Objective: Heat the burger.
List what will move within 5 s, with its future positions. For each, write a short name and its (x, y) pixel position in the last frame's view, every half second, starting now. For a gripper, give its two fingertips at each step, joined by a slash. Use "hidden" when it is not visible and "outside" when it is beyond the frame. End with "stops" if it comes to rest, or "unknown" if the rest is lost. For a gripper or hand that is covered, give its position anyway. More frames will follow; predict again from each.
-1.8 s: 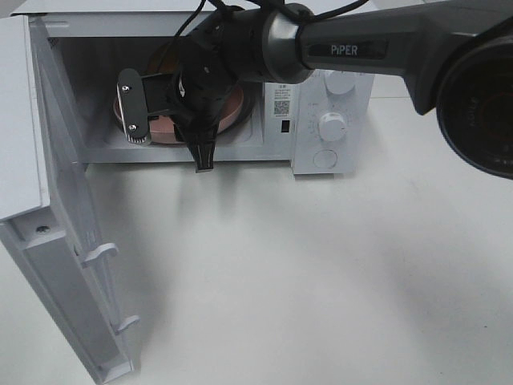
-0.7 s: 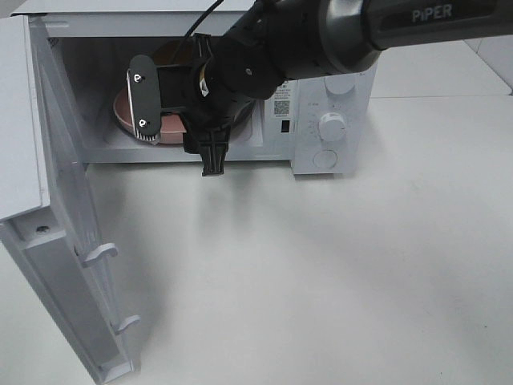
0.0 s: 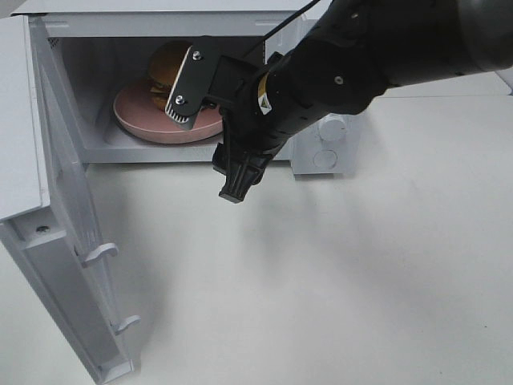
right gripper: (220, 163)/(234, 96) (278, 180)/(304, 146) (336, 198)/(375, 195) (399, 215)/(455, 231) (461, 265)/(511, 293) outside outside outside outside outside outside

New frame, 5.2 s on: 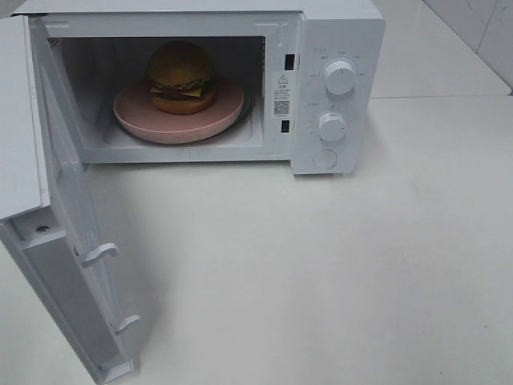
white microwave door: (54, 190) (54, 190) (54, 190) (54, 190) (54, 190) (54, 190) (94, 174) (130, 157) (148, 143) (161, 126) (165, 111)
left gripper: outside outside outside outside outside outside outside (92, 167)/(95, 172) (154, 146)/(156, 151) (193, 124)/(196, 129) (213, 91)/(216, 96)

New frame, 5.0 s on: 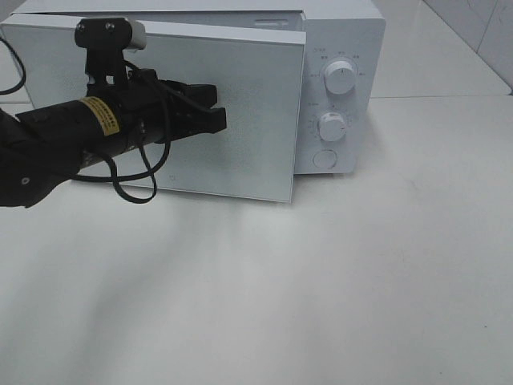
white microwave door: (165, 111) (166, 101) stops
left gripper: (213, 91)/(216, 96) (241, 83)/(244, 87) (257, 90)/(261, 94) (202, 137)/(235, 150) (146, 183)/(209, 206) (87, 215)/(167, 244) (15, 190)/(63, 213) outside outside outside outside

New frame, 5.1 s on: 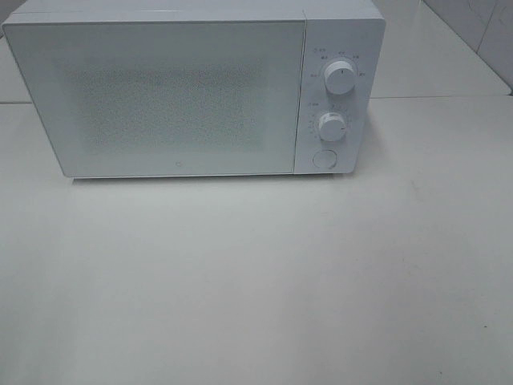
right gripper: outside outside outside outside outside outside outside (498, 59)/(511, 52) (486, 87)/(511, 85) (452, 127)/(496, 130) (389, 155)/(454, 158)

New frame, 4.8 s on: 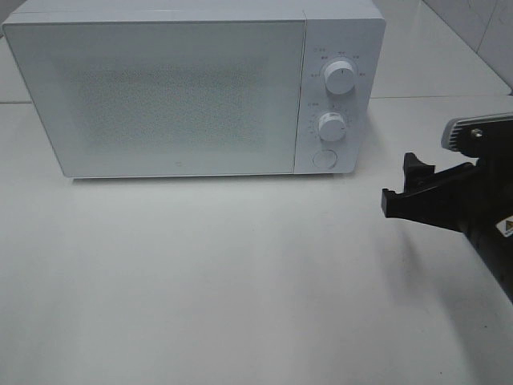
right gripper: (409, 159)/(475, 164) (349, 148)/(413, 148) (342, 143)/(406, 143) (334, 140)/(395, 140) (325, 138)/(385, 136) (318, 130)/(374, 129) (311, 122)/(363, 122) (309, 128)/(359, 127) (307, 125)/(358, 124) (314, 124)/(349, 124) (317, 124)/(345, 124)

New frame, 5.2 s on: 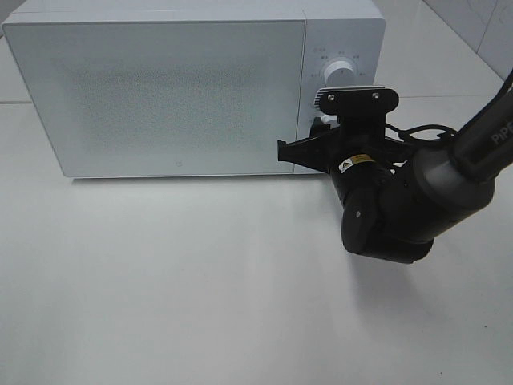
right gripper: (317, 124)/(345, 124) (320, 119)/(345, 132) (328, 114)/(336, 139) (332, 113)/(331, 140) (334, 113)/(329, 140) (334, 112)/(329, 143) (335, 108)/(328, 151) (335, 111)/(337, 162) (339, 142)/(345, 178) (345, 179)/(350, 194) (354, 209)/(360, 216)

